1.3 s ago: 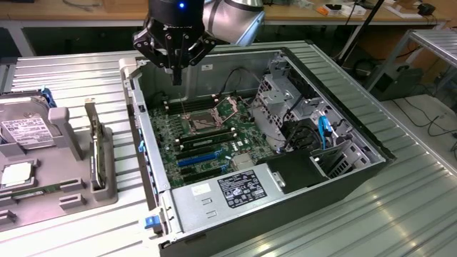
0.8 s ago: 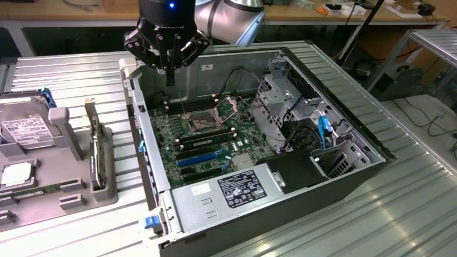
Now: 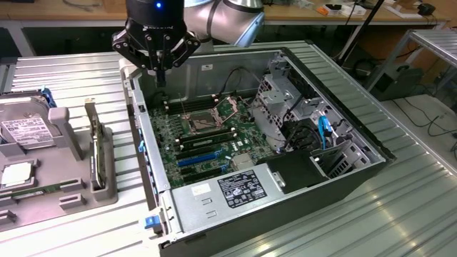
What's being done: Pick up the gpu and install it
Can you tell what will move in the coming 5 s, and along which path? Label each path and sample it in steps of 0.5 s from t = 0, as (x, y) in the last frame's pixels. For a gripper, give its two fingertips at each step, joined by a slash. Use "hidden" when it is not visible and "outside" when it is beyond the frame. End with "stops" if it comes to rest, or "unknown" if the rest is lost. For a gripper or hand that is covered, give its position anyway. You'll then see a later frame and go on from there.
gripper: (161, 83)/(161, 83) (157, 83)/(157, 83) (147, 84)/(147, 84) (141, 85)/(141, 85) (137, 85)/(137, 85) (133, 86)/(132, 86) (128, 86)/(128, 86) (123, 87)/(123, 87) (119, 87)/(119, 87) (116, 88)/(115, 88) (111, 88)/(111, 88)

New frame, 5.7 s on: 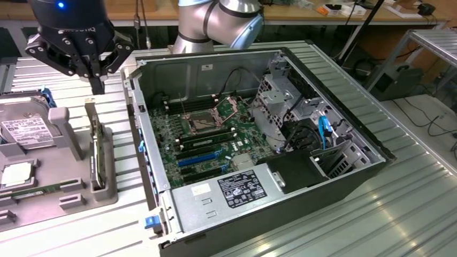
gripper: (100, 90)/(99, 90) (90, 91)/(90, 91) (83, 92)/(82, 92) (72, 93)/(71, 93) (64, 94)/(63, 94) (55, 95)/(54, 95) (43, 97)/(42, 97) (46, 96)/(46, 96) stops

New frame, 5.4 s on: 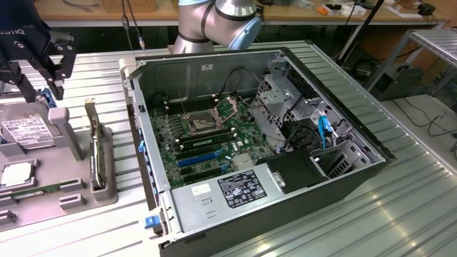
gripper: (54, 96)/(38, 97) (61, 95)/(31, 97) (63, 94)/(28, 97) (63, 94)/(28, 97) (63, 95)/(29, 98) (64, 96)/(30, 99) (66, 97)/(32, 100) (68, 98)/(34, 101) (71, 99)/(38, 102) (74, 100)/(41, 103) (76, 101)/(43, 104)

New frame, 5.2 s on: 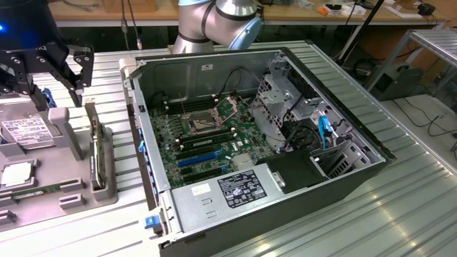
gripper: (77, 102)/(44, 105) (78, 104)/(46, 107) (80, 106)/(48, 109) (82, 108)/(50, 111) (83, 109)/(52, 112) (84, 111)/(54, 114) (85, 112)/(54, 115) (86, 114)/(56, 117) (87, 117)/(57, 120) (88, 119)/(58, 122) (88, 121)/(59, 124)

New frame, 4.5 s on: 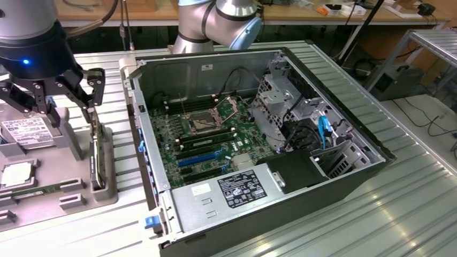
gripper: (88, 119)/(58, 122) (88, 121)/(59, 124) (89, 123)/(60, 126) (92, 125)/(63, 129) (97, 128)/(69, 131) (98, 130)/(71, 134) (99, 133)/(72, 137) (101, 137)/(74, 141) (102, 140)/(75, 144) (103, 145)/(76, 149) (104, 147)/(78, 151)

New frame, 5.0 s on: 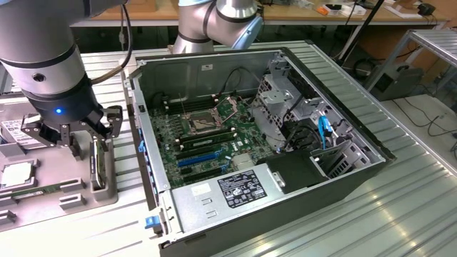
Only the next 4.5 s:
gripper: (104, 147)/(78, 151) (106, 149)/(80, 153) (107, 151)/(81, 155) (108, 153)/(82, 157) (109, 156)/(83, 160) (109, 158)/(84, 162) stops

